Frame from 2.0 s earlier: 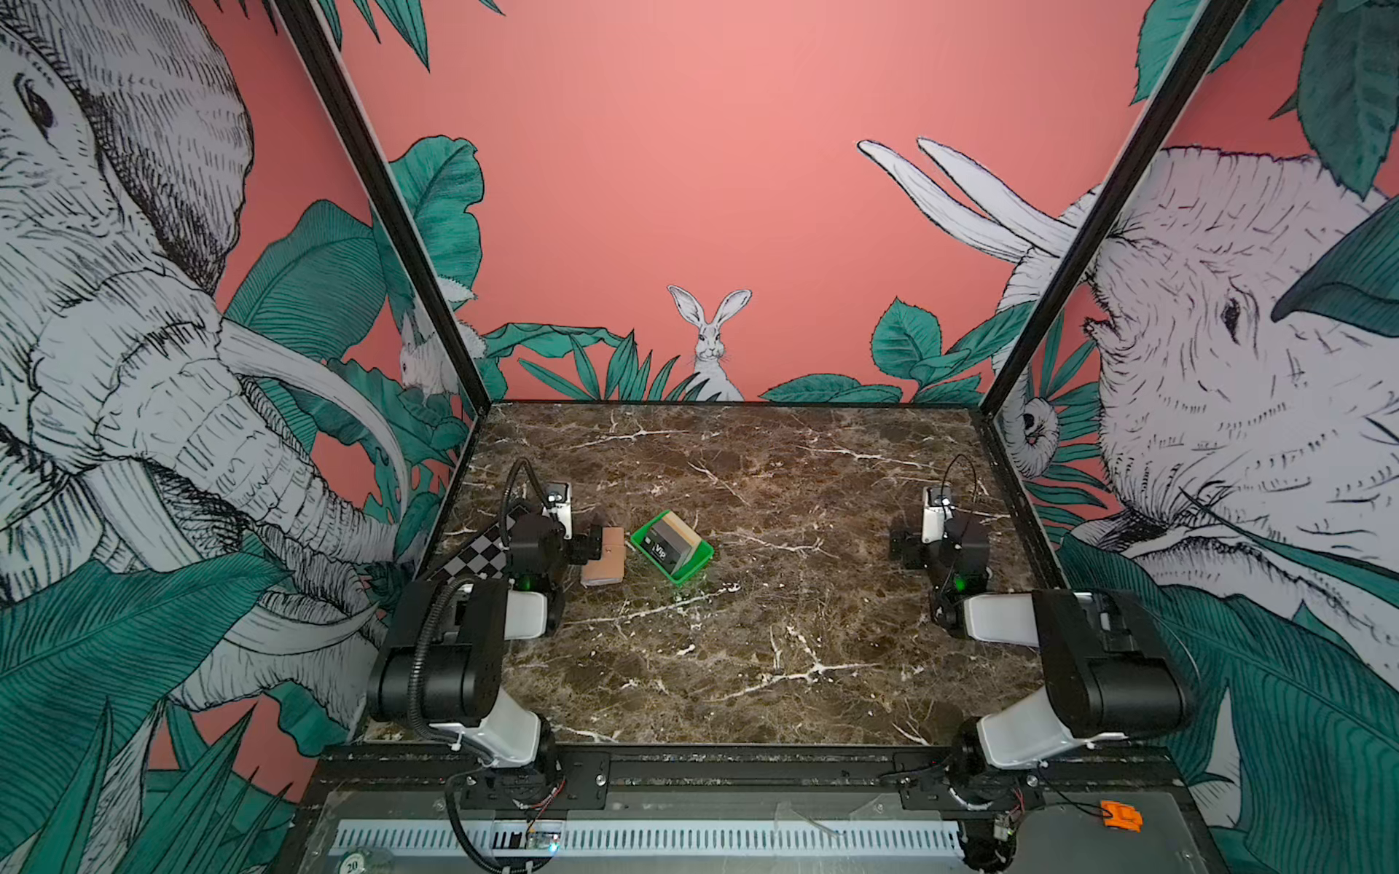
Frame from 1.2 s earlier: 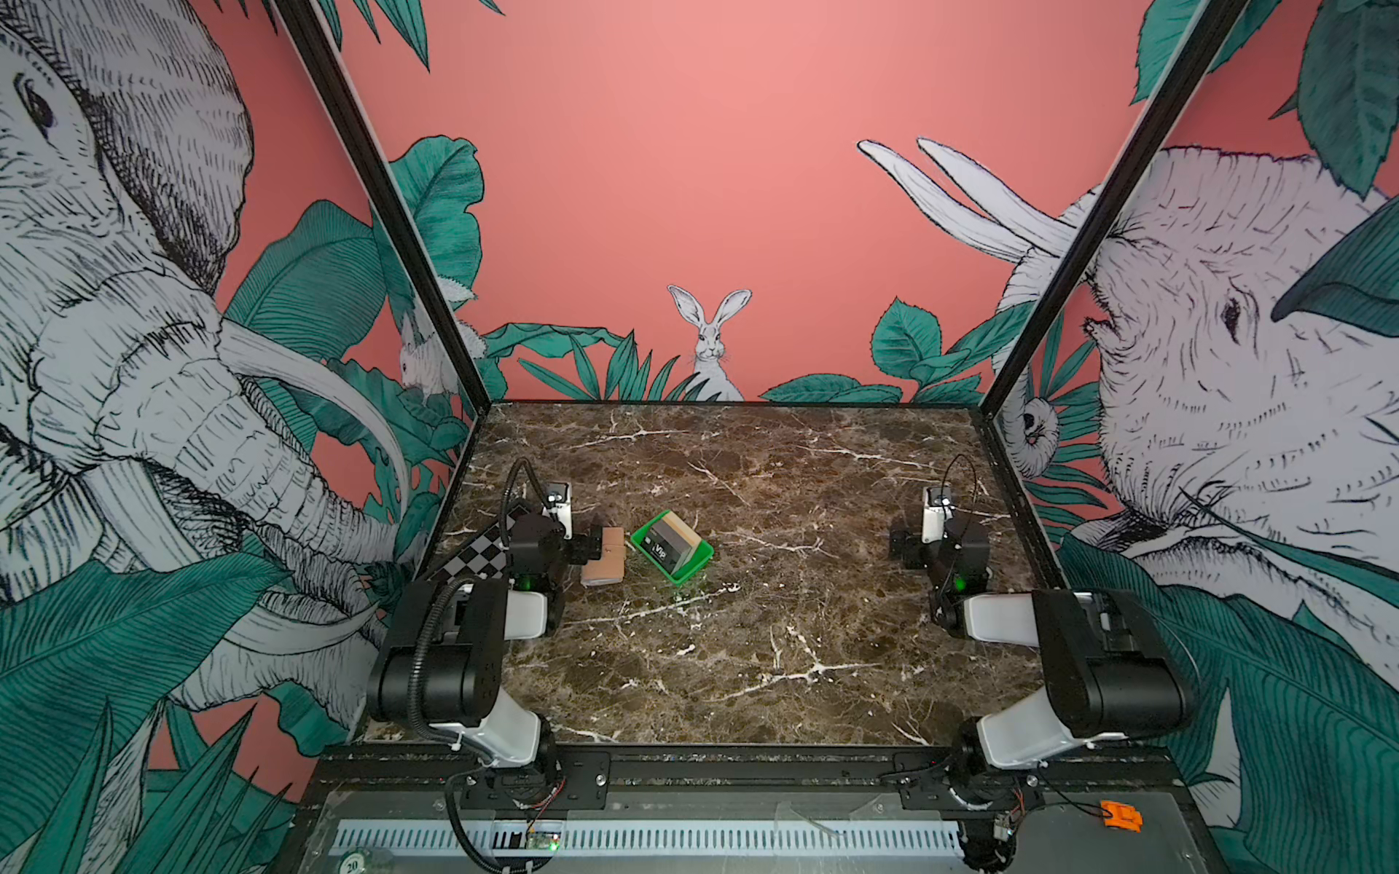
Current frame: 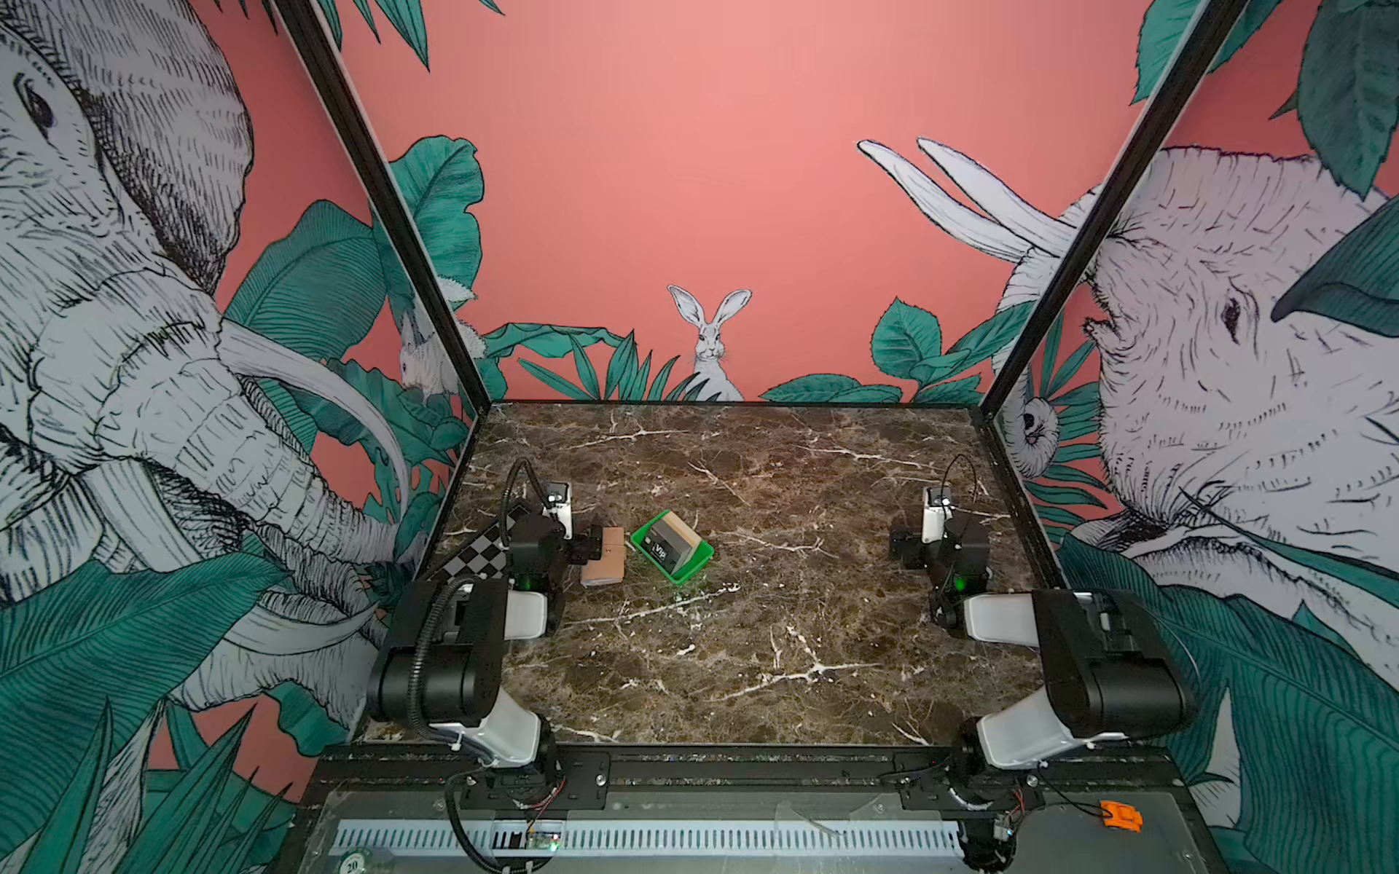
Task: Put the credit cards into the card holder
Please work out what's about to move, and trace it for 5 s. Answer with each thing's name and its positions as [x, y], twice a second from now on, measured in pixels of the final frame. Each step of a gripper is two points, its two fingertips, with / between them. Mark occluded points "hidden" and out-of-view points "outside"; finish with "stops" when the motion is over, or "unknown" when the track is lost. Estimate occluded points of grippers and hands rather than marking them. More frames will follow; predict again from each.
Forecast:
green card tray: [671, 546] [671, 546] [671, 546] [671, 546] [671, 546] [671, 546] [676, 548] [703, 550] [744, 542] [763, 535] [767, 531]
robot's left gripper: [545, 512]/[595, 517] [543, 513]/[593, 517] [532, 493]/[588, 492] [577, 552]/[622, 541] [625, 576]/[662, 564] [643, 579]/[671, 568] [660, 575]/[677, 569] [679, 569]/[683, 568] [719, 558]/[722, 557] [748, 544]/[750, 543] [743, 542]/[747, 542]
robot's right gripper: [893, 520]/[943, 520] [893, 524]/[942, 523] [899, 494]/[950, 496] [821, 507]/[863, 507] [811, 530]/[857, 528] [815, 531]/[861, 530] [815, 531]/[861, 531] [817, 532]/[864, 532] [830, 531]/[878, 535] stops

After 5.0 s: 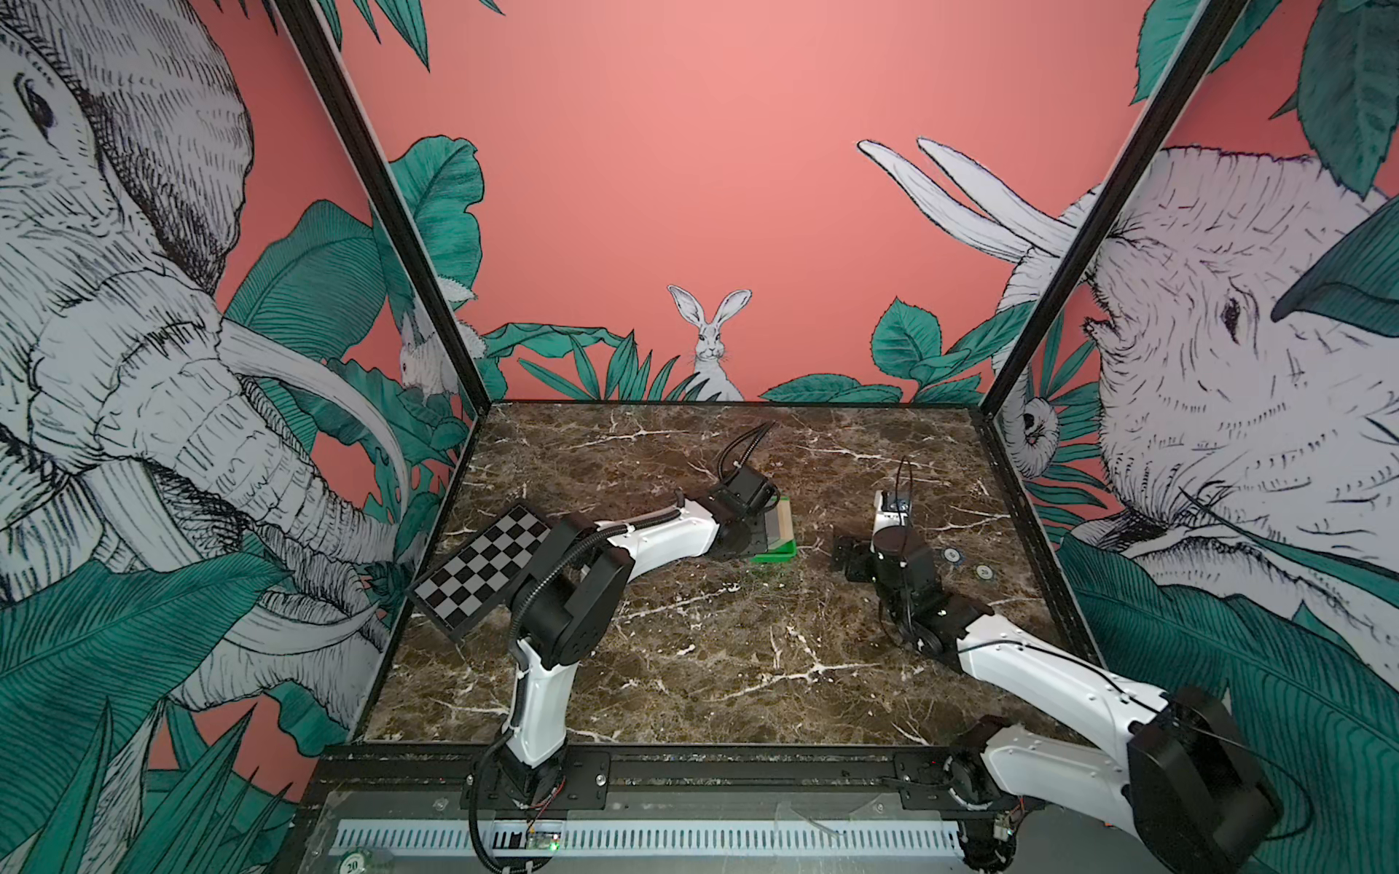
tan leather card holder: hidden hidden hidden [603, 555] [603, 555] [608, 557] [634, 594] [678, 621] [727, 611] [745, 608] [750, 605]
robot's left gripper: [743, 542]/[747, 541] [725, 546]/[740, 544] [627, 558]/[645, 554] [601, 561]/[625, 559] [577, 552]/[626, 548] [596, 552]/[630, 551] [622, 588]/[652, 585] [667, 609]/[697, 608] [723, 603]/[751, 602] [731, 598]/[766, 594] [724, 595]/[774, 590]

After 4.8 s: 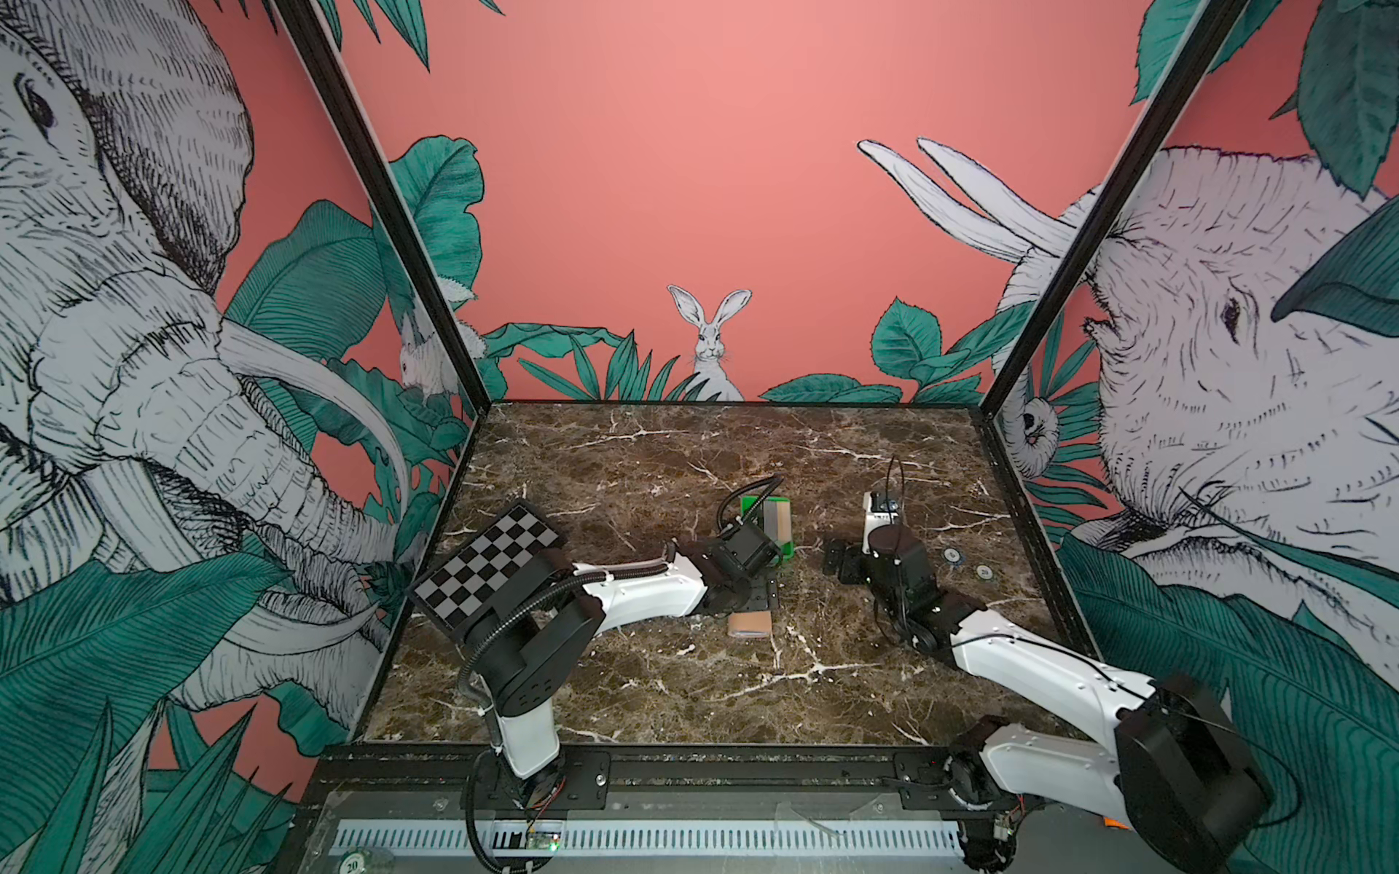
robot's left gripper: [728, 596]/[771, 591] [724, 583]/[775, 578] [725, 582]/[772, 578] [718, 579]/[758, 579] [715, 594]/[750, 595] [718, 622]/[747, 621] [722, 623]/[751, 621] [715, 610]/[738, 602] [727, 602]/[746, 595] [735, 602]/[747, 596] [743, 604]/[750, 601]
robot's right gripper: [822, 533]/[868, 535] [822, 532]/[868, 534] [819, 527]/[866, 528] [803, 544]/[849, 543] [795, 583]/[835, 583] [795, 611]/[824, 613] [775, 623]/[793, 626] [760, 610]/[773, 614] stops

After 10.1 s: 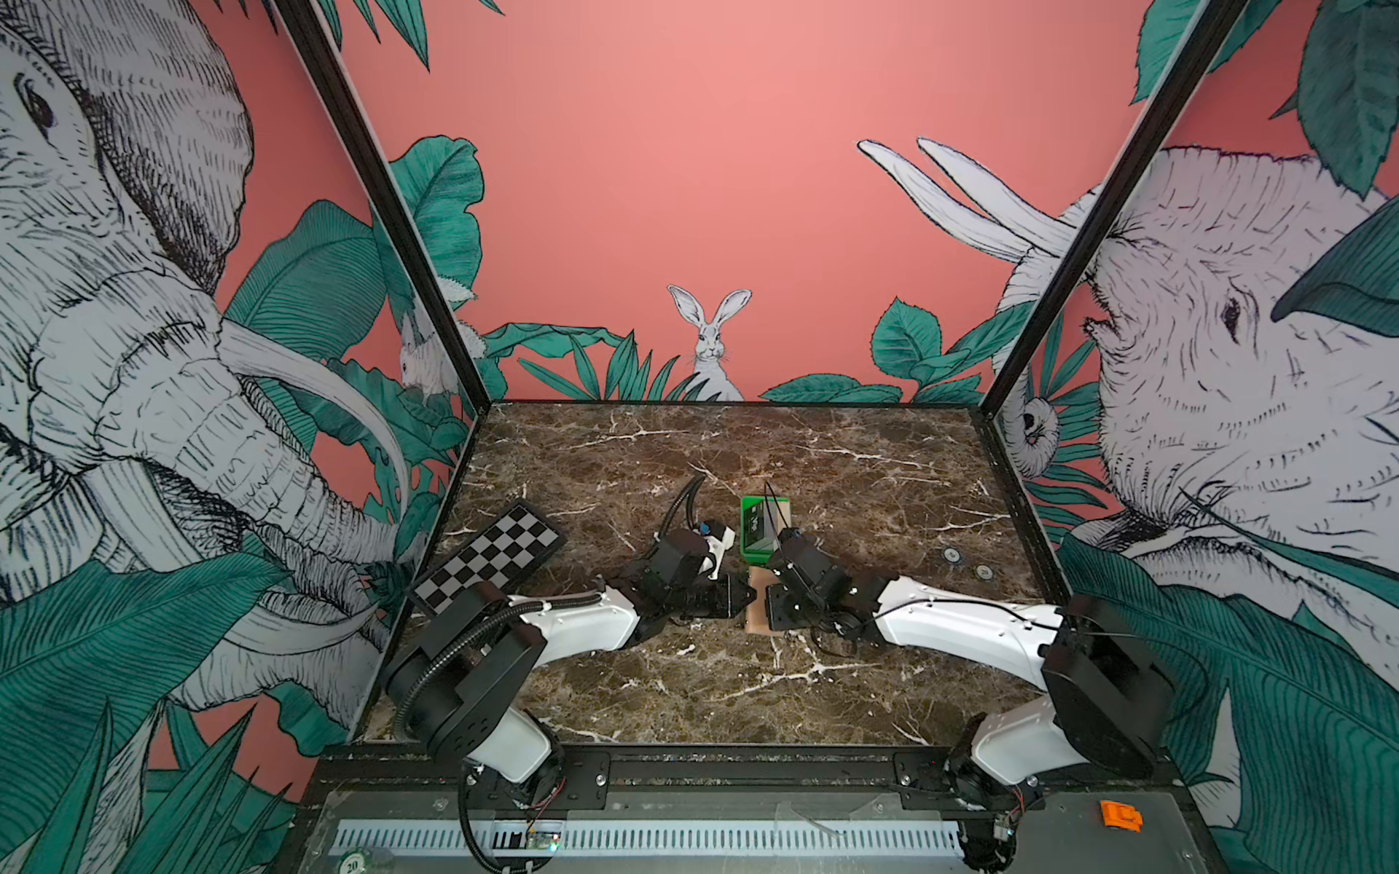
robot's right gripper: [761, 606]/[770, 606] [768, 604]/[776, 604] [766, 603]/[769, 603] [779, 603]/[779, 603] [783, 601]/[783, 601] [790, 603]/[790, 603] [789, 607]/[789, 607] [784, 607]/[784, 607] [782, 607]/[782, 607] [781, 603]/[781, 603] [797, 606]/[797, 606]

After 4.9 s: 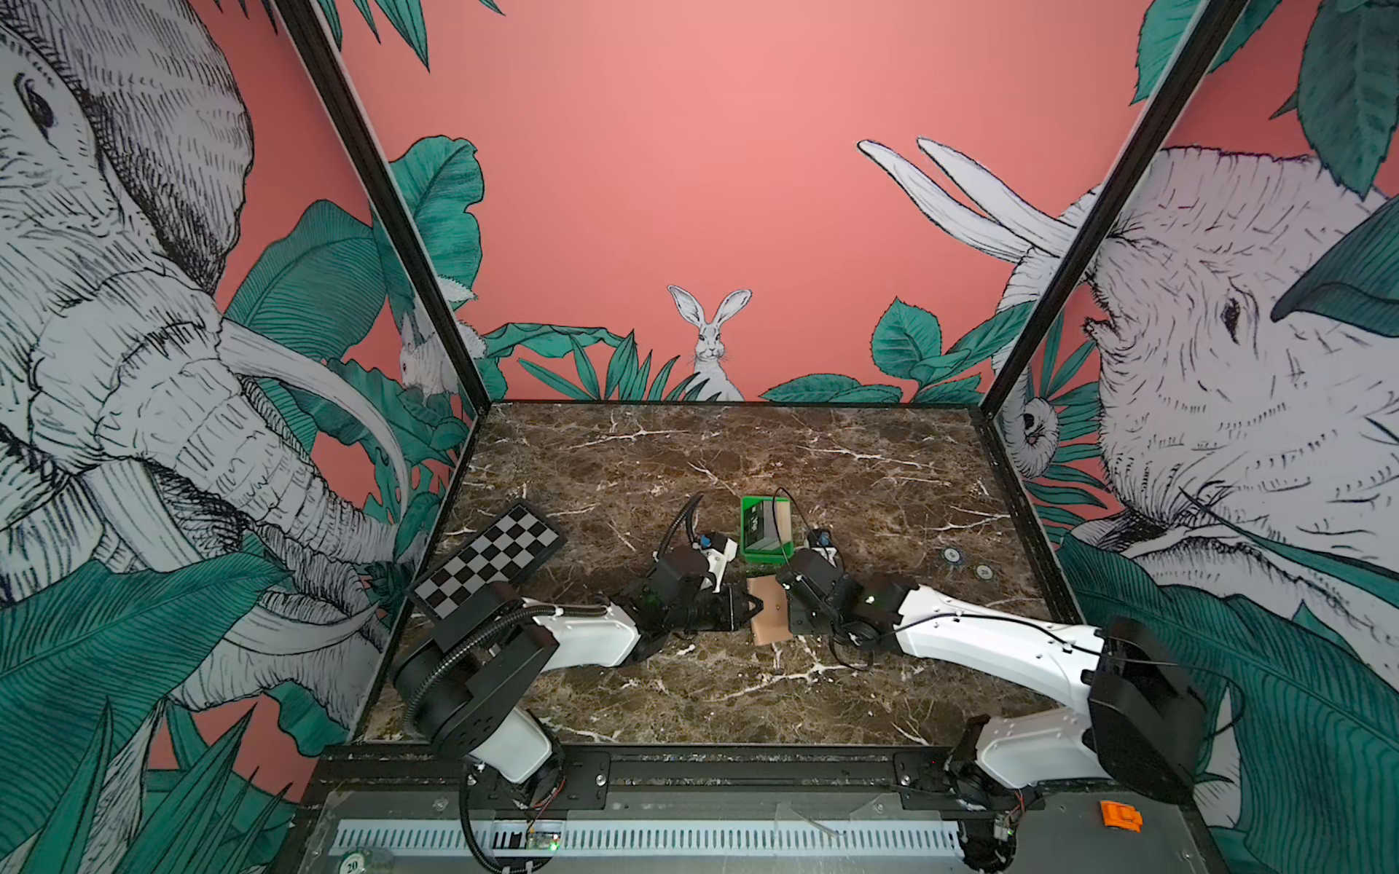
robot's left gripper: [759, 605]/[761, 605] [745, 611]/[764, 610] [742, 611]/[776, 606] [726, 620]/[755, 616] [717, 621]/[742, 615] [710, 616]/[729, 610] [719, 609]/[727, 607] [727, 626]/[734, 624] [729, 621]/[735, 620] stops
robot's right gripper: [797, 605]/[798, 605] [792, 602]/[792, 602] [785, 600]/[785, 600] [790, 600]/[797, 599] [753, 600]/[760, 600] [726, 615]/[726, 615] [725, 629]/[725, 629] [741, 620]/[741, 620] [766, 621]/[766, 621] [770, 616]/[770, 616] [774, 587]/[774, 587]

